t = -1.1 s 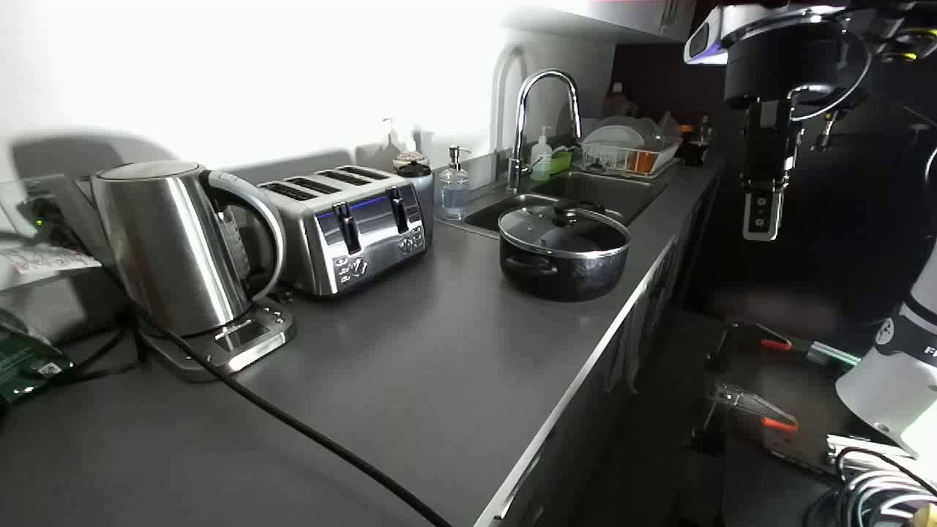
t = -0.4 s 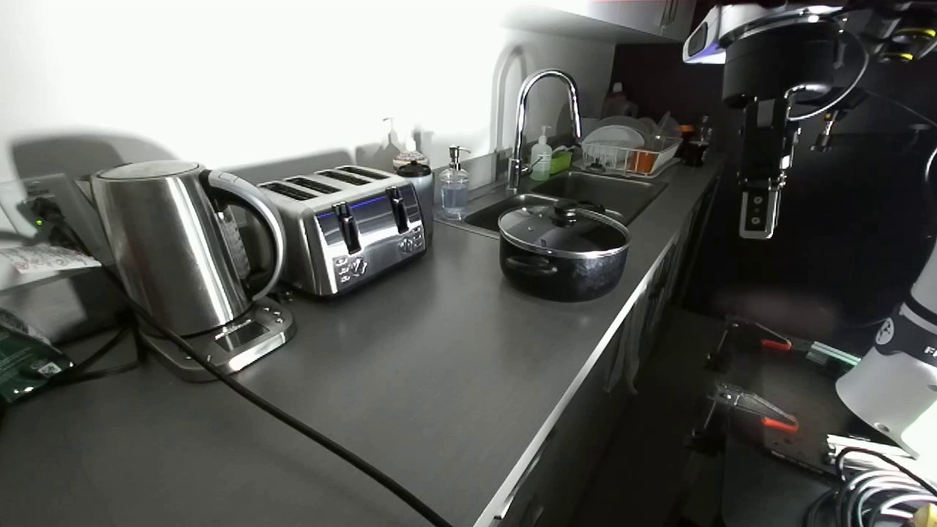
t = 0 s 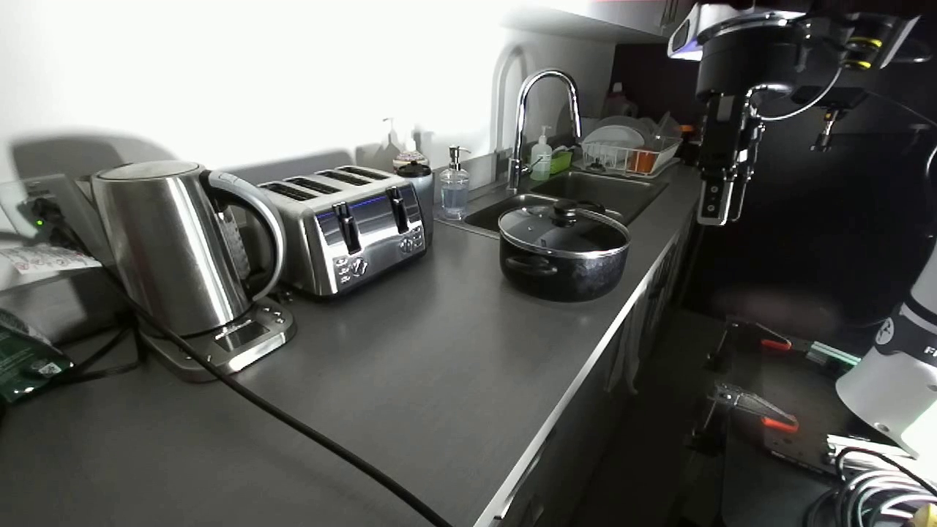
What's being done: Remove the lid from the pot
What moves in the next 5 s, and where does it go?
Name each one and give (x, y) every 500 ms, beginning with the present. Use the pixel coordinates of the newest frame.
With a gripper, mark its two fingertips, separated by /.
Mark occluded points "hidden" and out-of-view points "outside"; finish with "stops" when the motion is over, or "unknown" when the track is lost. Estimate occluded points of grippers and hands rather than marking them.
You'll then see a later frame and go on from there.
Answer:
glass pot lid with black knob: (564, 230) (564, 230) (564, 230) (564, 230) (564, 230) (564, 230) (564, 230) (564, 230) (564, 230) (560, 229) (556, 209)
robot gripper: (710, 225)/(732, 220) (630, 203)/(662, 201) (578, 181)/(616, 180) (561, 179)/(602, 176) (560, 183)/(601, 180) (562, 193)/(603, 188) (558, 205)/(600, 200) (549, 210)/(591, 206) (550, 215)/(578, 214) (550, 213)/(573, 211) (545, 192)/(568, 192)

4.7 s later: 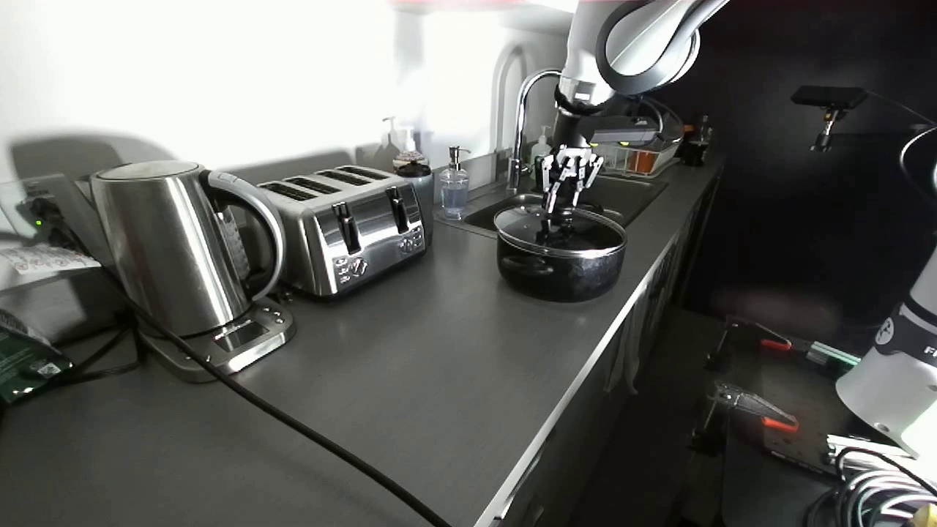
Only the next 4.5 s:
glass pot lid with black knob: (559, 228) (554, 200) (543, 208) (534, 237) (519, 289) (501, 336) (491, 359) (484, 358) stops
robot gripper: (549, 212)/(572, 211) (544, 182)/(566, 182) (537, 188)/(556, 185) (529, 213)/(545, 208) (512, 262)/(526, 255) (493, 311)/(505, 301) (482, 340)/(493, 329) (474, 343)/(486, 330) (465, 339)/(481, 322) (458, 337)/(477, 316)

